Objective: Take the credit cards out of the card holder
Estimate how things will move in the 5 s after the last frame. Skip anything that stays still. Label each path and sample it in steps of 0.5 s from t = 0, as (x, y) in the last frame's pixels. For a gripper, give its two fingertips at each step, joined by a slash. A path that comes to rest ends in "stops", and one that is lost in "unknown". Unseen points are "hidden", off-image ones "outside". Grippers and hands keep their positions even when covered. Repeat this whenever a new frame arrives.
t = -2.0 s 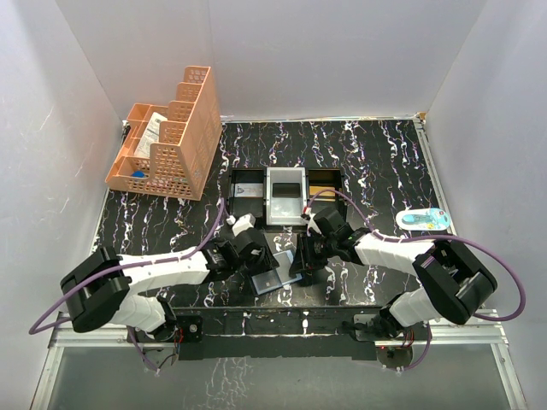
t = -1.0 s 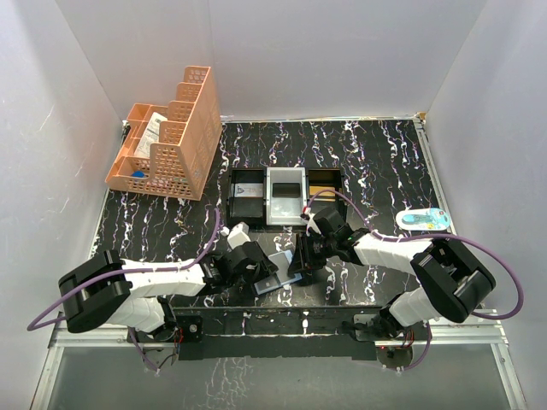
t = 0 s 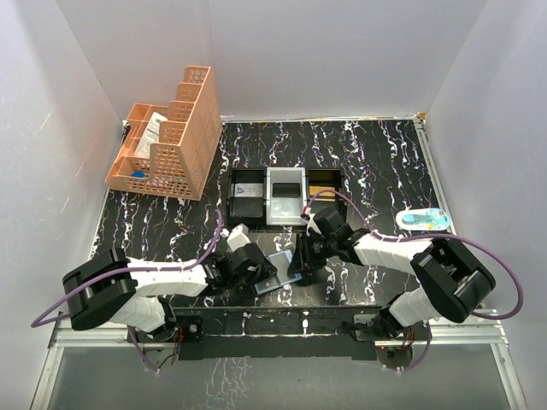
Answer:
robot's right gripper: (290, 271)/(293, 271) (289, 272)/(293, 272) (288, 273)/(292, 273) (289, 273)/(292, 273) (287, 266)/(291, 266) (285, 271)/(289, 271) (282, 267)/(286, 267) (283, 267)/(287, 267) (282, 267)/(286, 266) (282, 266)/(286, 266) (277, 264)/(281, 263)

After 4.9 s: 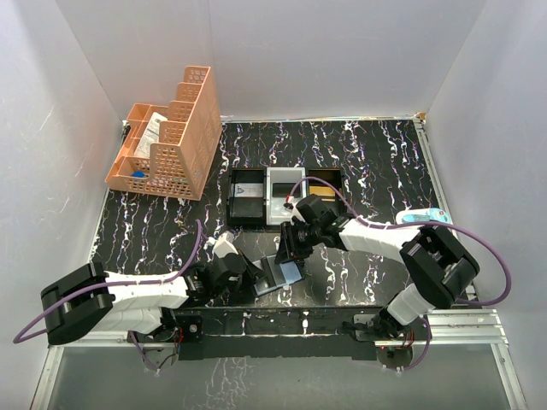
black credit card: (264, 274) (264, 274) (264, 274) (264, 274) (264, 274) (264, 274) (260, 272) (253, 269) (247, 268) (251, 265) (256, 248)
robot's left gripper: (265, 273)/(265, 273) (267, 274)/(268, 273) (270, 273)/(270, 273) (270, 272)/(270, 272) (270, 271)/(270, 271) (270, 272)/(271, 271) (266, 270)/(266, 270) (248, 267)/(248, 267) (244, 268)/(244, 268) (247, 267)/(247, 267) (252, 248)/(252, 248)
robot's right gripper: (276, 262)/(280, 261) (276, 268)/(280, 268) (276, 268)/(280, 268) (279, 267)/(283, 266) (275, 268)/(279, 267) (274, 268)/(278, 268) (282, 261)/(287, 261) (274, 257)/(280, 256) (263, 270)/(269, 269) (270, 265)/(279, 263) (286, 231)/(301, 231)

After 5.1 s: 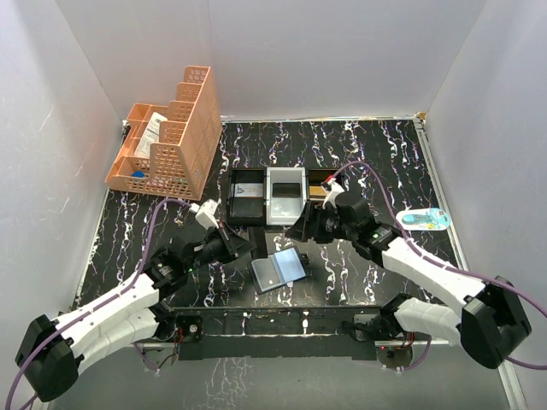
black credit card: (257, 243) (265, 243) (271, 243) (272, 244) (272, 244) (272, 243) (273, 240) (278, 235) (284, 226) hidden hidden
robot's left gripper: (255, 245)/(255, 245) (264, 249)/(264, 249) (266, 245)/(266, 245) (267, 245)/(267, 245) (266, 245)/(266, 245) (266, 245)/(266, 245) (254, 248)/(262, 244) (229, 230)/(253, 226) (188, 220)/(218, 214) (169, 224)/(199, 216) (169, 225)/(199, 217)
robot's right gripper: (287, 233)/(301, 233) (278, 235)/(286, 235) (275, 240)/(279, 240) (272, 239)/(273, 240) (271, 244)/(272, 244) (271, 244)/(271, 244) (271, 242)/(271, 242) (281, 235)/(281, 235) (293, 219)/(293, 219) (295, 219)/(295, 219) (292, 198)/(292, 198)

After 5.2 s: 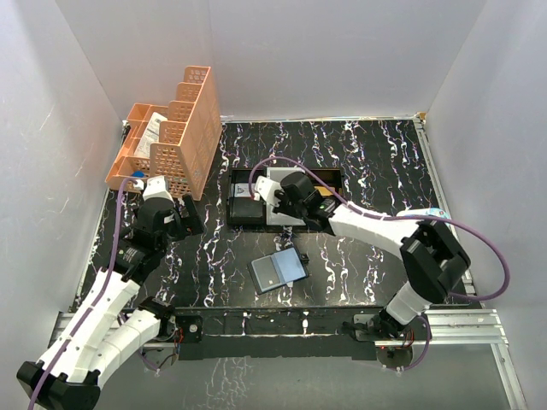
robot's right gripper: (290, 199)/(290, 199) (287, 187)/(287, 187) (287, 183)/(287, 183) (286, 183)/(286, 183) (287, 182)/(287, 182) (288, 182)/(289, 181) (289, 184)/(290, 179) (286, 190)/(288, 181) (285, 193)/(287, 182) stops

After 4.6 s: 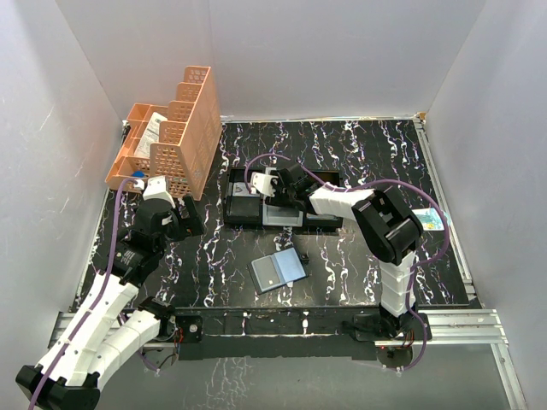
robot's left gripper: (169, 224)/(199, 217) (169, 224)/(199, 217) (169, 224)/(199, 217) (168, 224)/(198, 217) (168, 224)/(198, 217) (167, 224)/(197, 217) (167, 225)/(198, 218) (168, 225)/(198, 218) (173, 224)/(203, 218) (215, 252)/(233, 244) (242, 277)/(252, 274)
robot's right gripper: (283, 196)/(286, 183) (280, 190)/(284, 176) (279, 174)/(301, 159) (280, 216)/(298, 210) (266, 262)/(279, 257) (258, 265)/(271, 260) (257, 270)/(273, 264) (257, 271)/(271, 265) (258, 269)/(270, 265) (255, 269)/(267, 266) (254, 270)/(266, 267)

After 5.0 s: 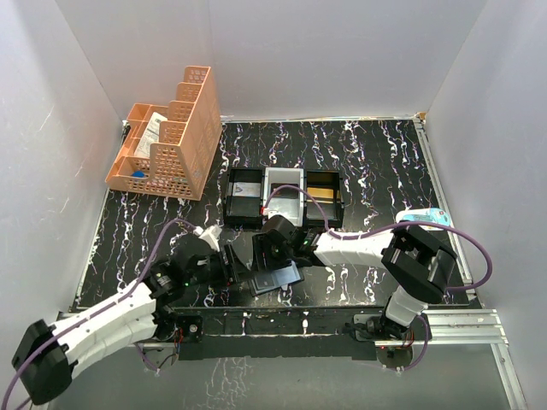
robot's left gripper: (243, 278)/(253, 274) (250, 279)/(257, 276) (256, 279)/(260, 278) (258, 279)/(261, 278) (259, 280)/(265, 278) (266, 272)/(272, 270) (282, 264)/(289, 262) (278, 267)/(287, 265) (270, 269)/(278, 267) (275, 269)/(280, 267) (280, 268)/(282, 267)
robot's right gripper: (254, 270)/(266, 267) (254, 270)/(266, 267) (254, 269)/(266, 267) (252, 269)/(267, 266) (253, 261)/(272, 257) (269, 263)/(289, 259) (288, 251)/(310, 252) (283, 256)/(294, 256) (283, 265)/(289, 265) (289, 265)/(294, 265) (289, 265)/(294, 265)

